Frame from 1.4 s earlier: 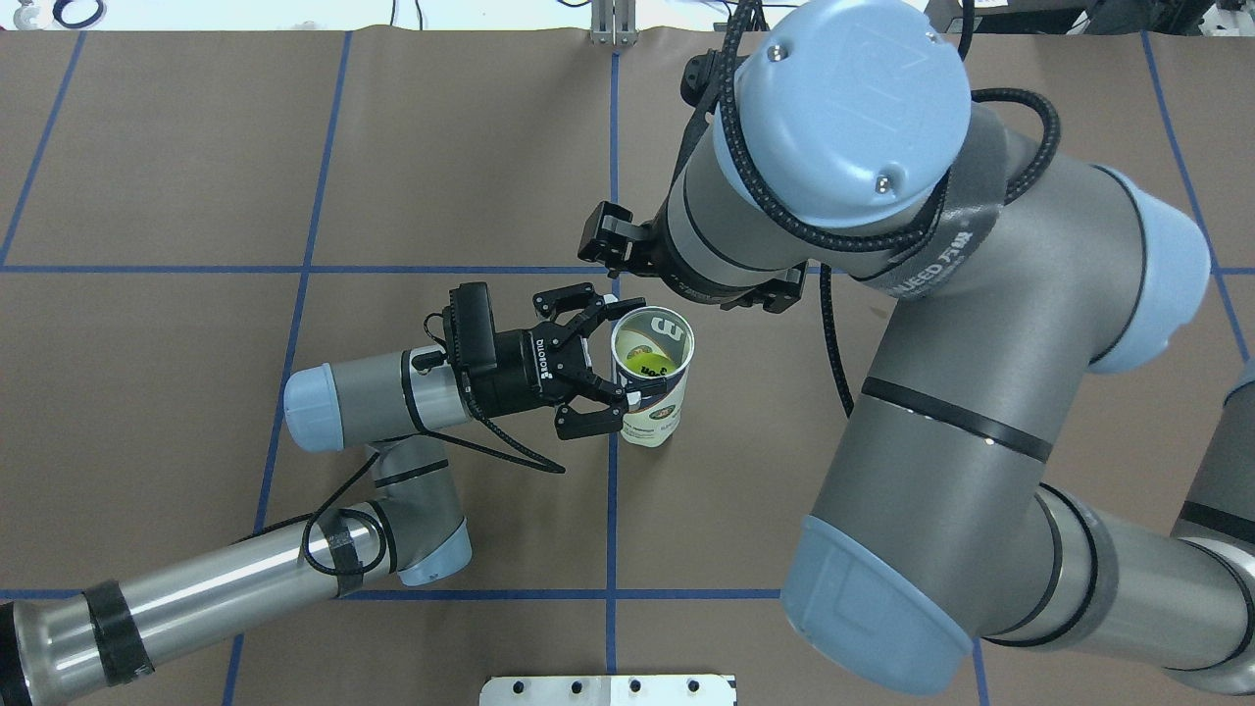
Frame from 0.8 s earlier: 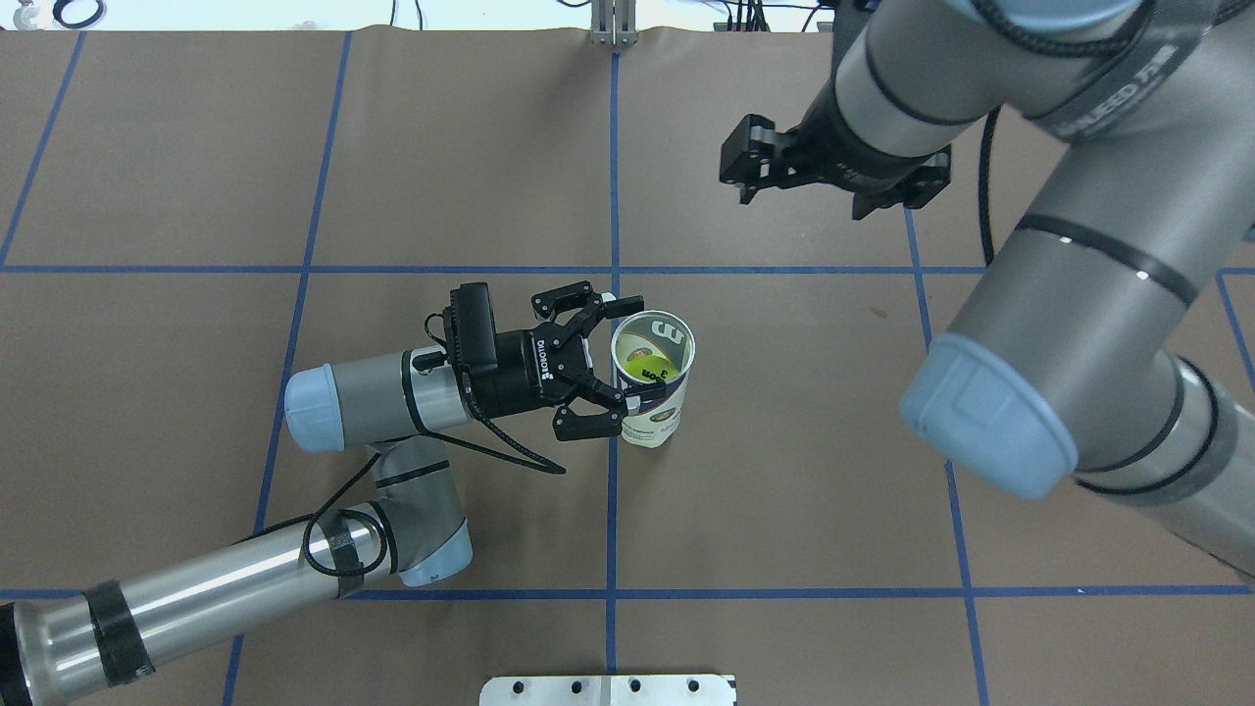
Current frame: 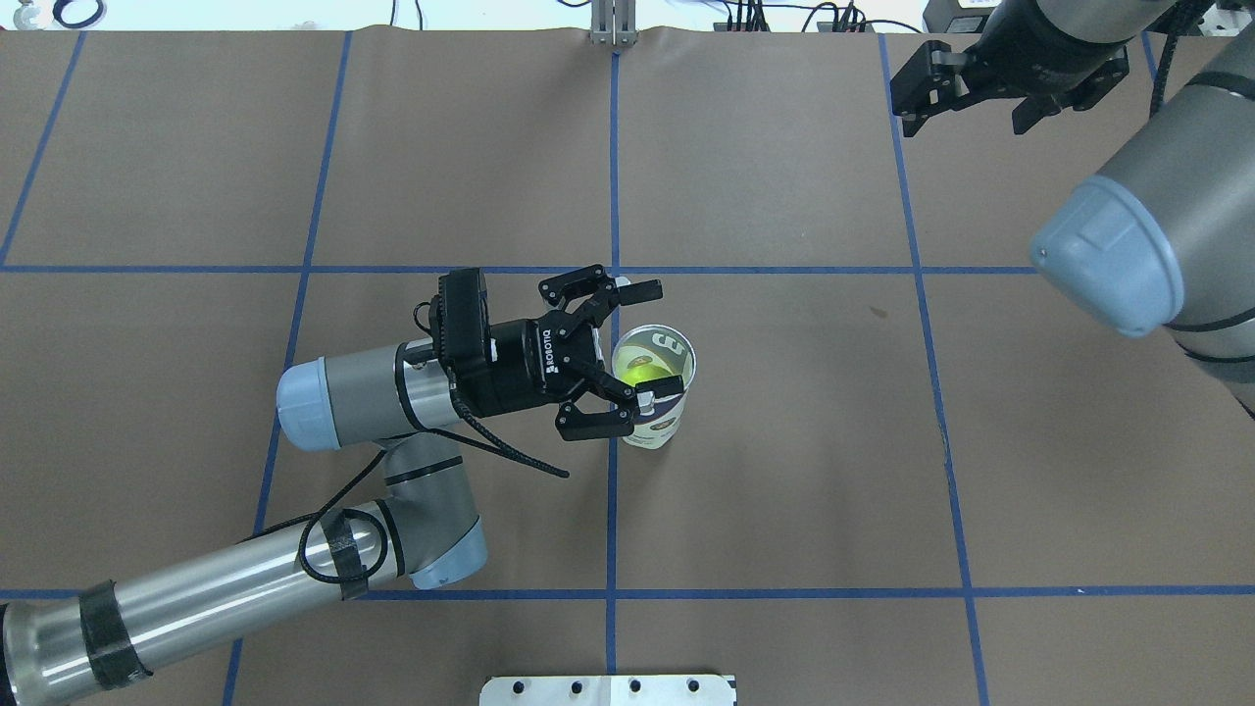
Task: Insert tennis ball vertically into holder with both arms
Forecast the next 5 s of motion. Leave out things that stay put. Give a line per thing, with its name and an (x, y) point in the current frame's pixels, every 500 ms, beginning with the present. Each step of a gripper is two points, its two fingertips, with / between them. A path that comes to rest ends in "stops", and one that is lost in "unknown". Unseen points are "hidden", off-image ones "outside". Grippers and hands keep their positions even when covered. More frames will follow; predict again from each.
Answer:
robot's left gripper: (665, 289)/(685, 377) (637, 199)/(659, 287) (490, 122)/(512, 192) (381, 101)/(404, 163) (222, 45)/(249, 90) outside/(142, 18) (38, 57)/(80, 70) (22, 63)/(65, 72) (20, 72)/(62, 77) outside/(15, 79) outside
robot's right gripper: (915, 129)/(1016, 126) (1030, 119)/(1128, 103) (1190, 161)/outside outside outside stops

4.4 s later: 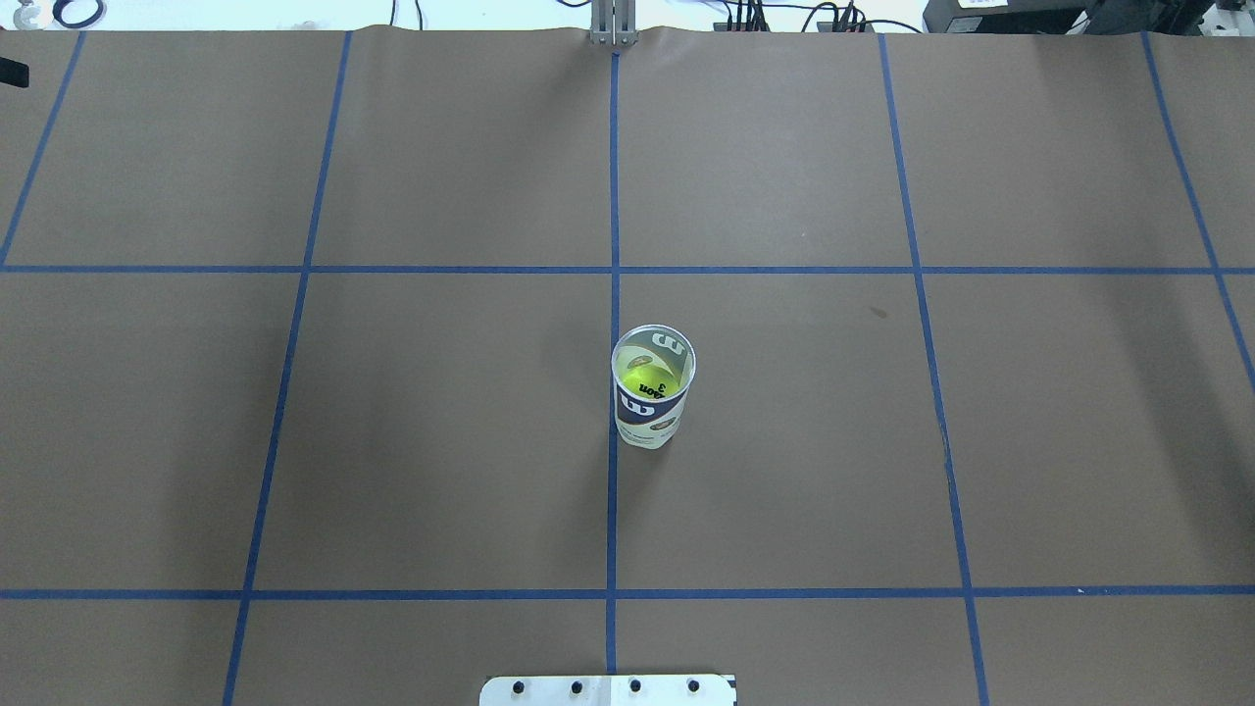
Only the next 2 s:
robot's left gripper: outside/(25, 79) outside outside outside outside

